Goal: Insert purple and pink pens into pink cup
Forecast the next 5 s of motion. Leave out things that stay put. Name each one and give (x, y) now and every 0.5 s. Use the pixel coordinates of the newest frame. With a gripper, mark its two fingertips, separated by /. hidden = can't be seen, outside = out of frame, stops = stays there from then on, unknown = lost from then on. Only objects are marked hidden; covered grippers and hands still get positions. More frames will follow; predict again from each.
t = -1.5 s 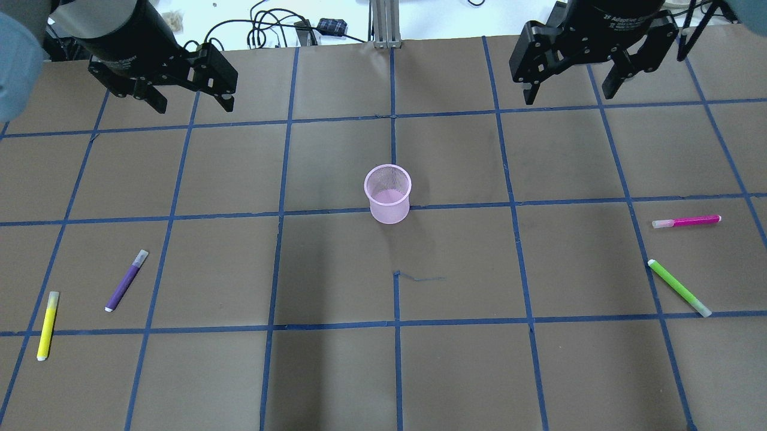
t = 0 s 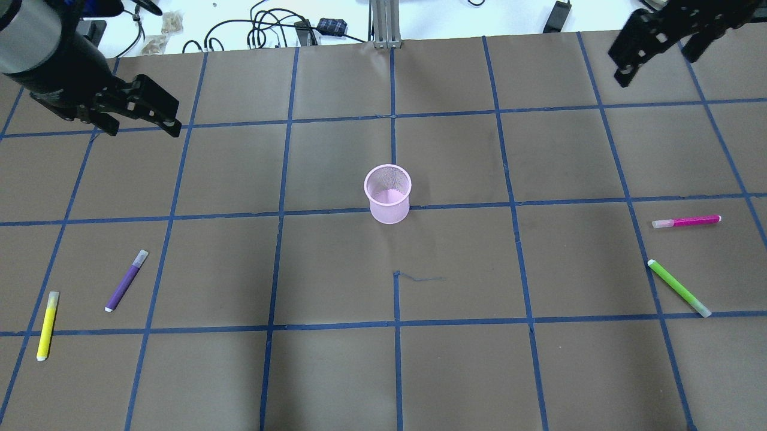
pink pen: (687, 221) (687, 221) (687, 221) (687, 221) (687, 221) (687, 221) (687, 221) (687, 219) (691, 213) (703, 201) (703, 171)
robot's left gripper: (119, 129)/(176, 130) (52, 174)/(100, 183) (39, 222)/(70, 237) (55, 240)/(84, 257) (80, 263)/(105, 281) (92, 283)/(119, 298) (97, 287)/(122, 299) (103, 288)/(123, 297) (106, 289)/(123, 296) (114, 292)/(123, 296) (107, 287)/(112, 289)
robot's right gripper: (621, 82)/(684, 60) (738, 110)/(766, 70) (757, 137)/(752, 97) (730, 154)/(714, 114) (731, 190)/(710, 151) (712, 221)/(693, 182) (704, 229)/(685, 191) (701, 228)/(685, 197) (695, 215)/(691, 208) (709, 206)/(705, 199) (714, 175)/(710, 167)

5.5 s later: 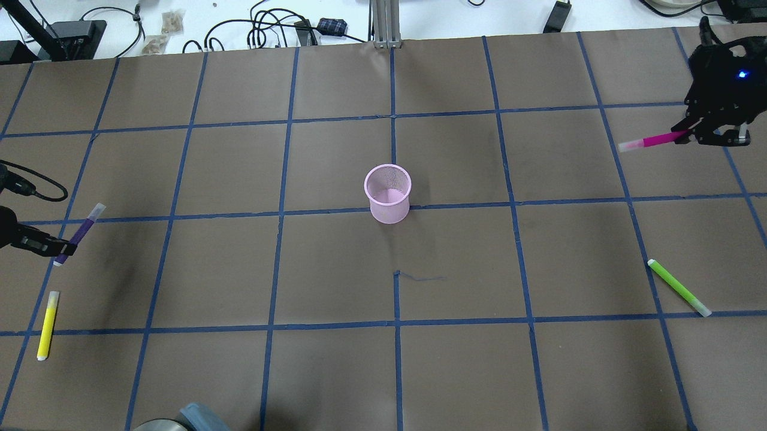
purple pen: (79, 235) (77, 187) (108, 168) (129, 165) (134, 165) (134, 165) (134, 165) (134, 165) (132, 165) (179, 160) (240, 159)
pink pen: (660, 139) (608, 129) (538, 132) (475, 138) (414, 153) (407, 170) (401, 181) (392, 189) stops
robot's left gripper: (65, 247)/(71, 250) (56, 199)/(62, 202) (88, 176)/(95, 180) (114, 173)/(122, 178) (115, 175)/(123, 180) (115, 175)/(123, 180) (115, 176)/(123, 180) (115, 176)/(123, 180) (113, 174)/(120, 179) (151, 157)/(159, 164) (219, 162)/(225, 170)
robot's right gripper: (679, 141)/(676, 132) (628, 132)/(627, 122) (549, 134)/(550, 125) (487, 144)/(489, 134) (426, 155)/(427, 145) (425, 167)/(425, 158) (415, 177)/(415, 169) (414, 183)/(414, 152) (455, 142)/(467, 98) (544, 114)/(576, 80) (554, 140)/(600, 126)

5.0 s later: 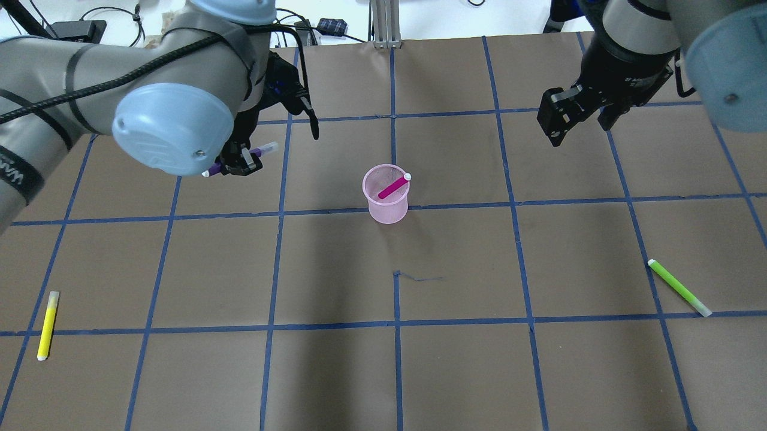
robot's left gripper: (219, 162)/(224, 170) (253, 167)/(256, 176) (285, 154)/(287, 164) (304, 155)/(304, 164) (328, 158)/(327, 167) (343, 168)/(342, 177) (349, 172)/(347, 181) (350, 174)/(348, 183) (352, 170)/(349, 187) (345, 170)/(339, 205) (297, 175)/(299, 216)
robot's right gripper: (554, 140)/(600, 126) (537, 136)/(591, 135) (533, 125)/(590, 128) stops

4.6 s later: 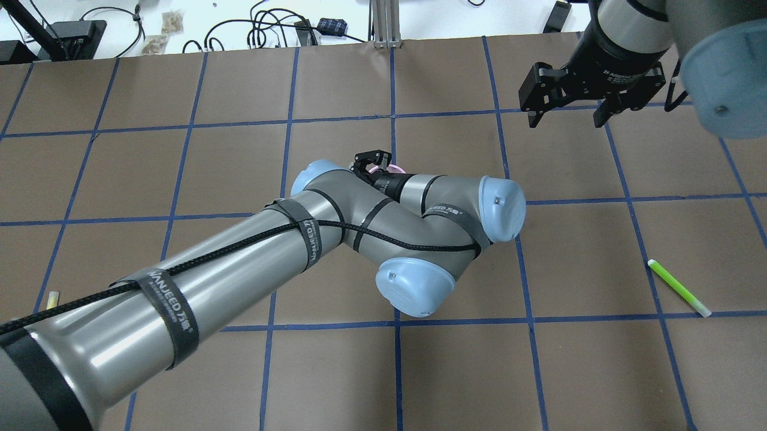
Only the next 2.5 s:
robot's left gripper: (338, 172)/(333, 208) (289, 173)/(294, 215) (227, 145)/(254, 187) (156, 119)/(209, 143) (137, 116)/(200, 115) (149, 103)/(214, 96)

